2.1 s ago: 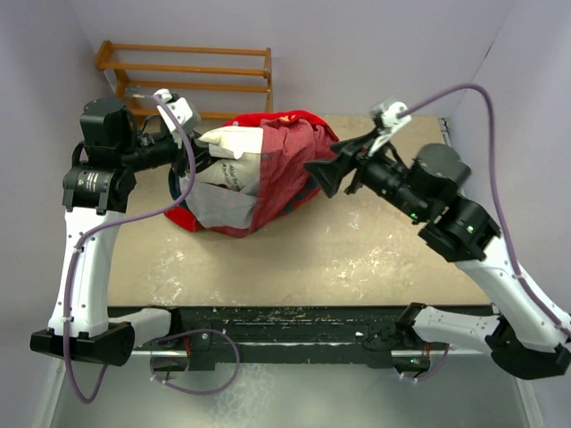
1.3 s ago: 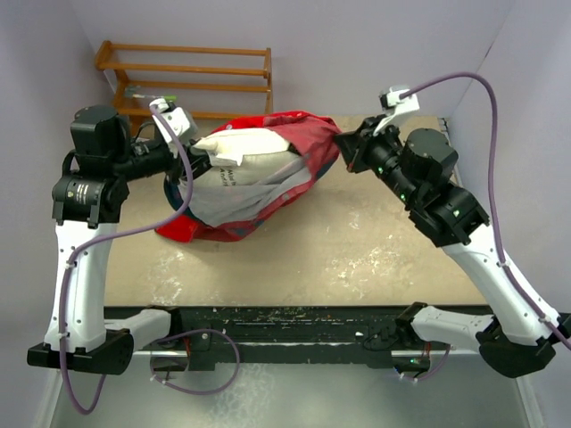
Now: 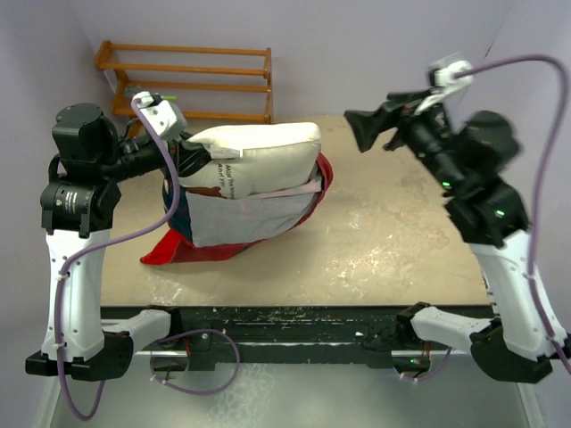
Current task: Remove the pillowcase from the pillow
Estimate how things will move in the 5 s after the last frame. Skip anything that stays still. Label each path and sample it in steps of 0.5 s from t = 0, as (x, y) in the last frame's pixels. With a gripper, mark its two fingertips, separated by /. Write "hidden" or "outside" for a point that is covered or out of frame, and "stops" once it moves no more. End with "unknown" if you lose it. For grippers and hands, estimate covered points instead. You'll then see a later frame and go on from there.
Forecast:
cream pillow with bear print: (248, 176) (255, 189) (255, 194) (266, 191) (294, 175) (293, 179) (291, 184) (296, 169) (321, 142) (479, 96) (374, 107)
red pillowcase with grey lining: (239, 214) (242, 222) (242, 225) (249, 218) (267, 198) (263, 206) (250, 226) (243, 220) (215, 204) (192, 218) (226, 212)
robot's left gripper: (209, 142)/(210, 144) (217, 157)/(218, 159) (220, 165)/(220, 167) (210, 144)/(226, 182) (189, 181)/(207, 208) (186, 204)/(201, 231) (184, 218)/(184, 218) (164, 220)/(164, 220) (136, 202)/(136, 202) (121, 205)/(121, 205) (193, 159)/(211, 181)
robot's right gripper: (345, 112)/(383, 96) (260, 169)/(277, 127) (241, 196)/(252, 153) (270, 166)/(271, 164) (311, 160)/(312, 159) (308, 159)/(309, 157) (306, 164)/(307, 162) (345, 133)/(347, 132) (391, 113)/(393, 112) (481, 94)/(484, 95) (416, 99)/(419, 99)

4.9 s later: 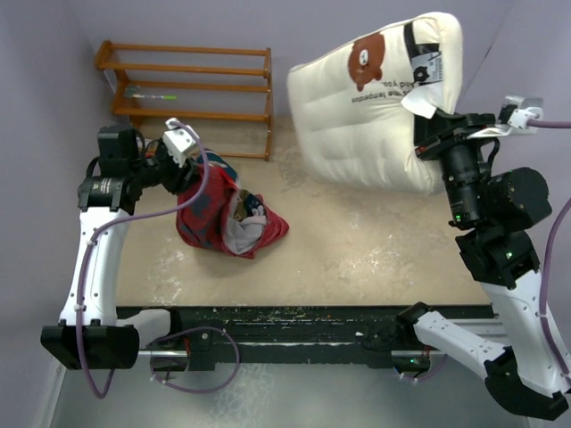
cream pillow with bear print: (377, 105) (353, 120) (337, 147) (321, 180) (306, 213) (309, 221) stops
red pillowcase with grey lining: (225, 211) (231, 218) (223, 218) (210, 216) (197, 215) stops
robot's left gripper: (189, 162)/(201, 176) (193, 174)/(211, 202) (157, 189)/(181, 209) (148, 184)/(176, 202) (151, 185)/(182, 197) (169, 213)/(197, 224) (171, 219)/(200, 228) (169, 230)/(198, 236) (167, 228)/(197, 234) stops
robot's right gripper: (423, 97)/(426, 97) (392, 111)/(394, 111) (379, 103)/(380, 104) (363, 172)/(369, 176) (362, 192)/(393, 204) (384, 211)/(416, 223) (398, 215)/(429, 230) (395, 217)/(428, 226) (386, 220)/(419, 225) stops

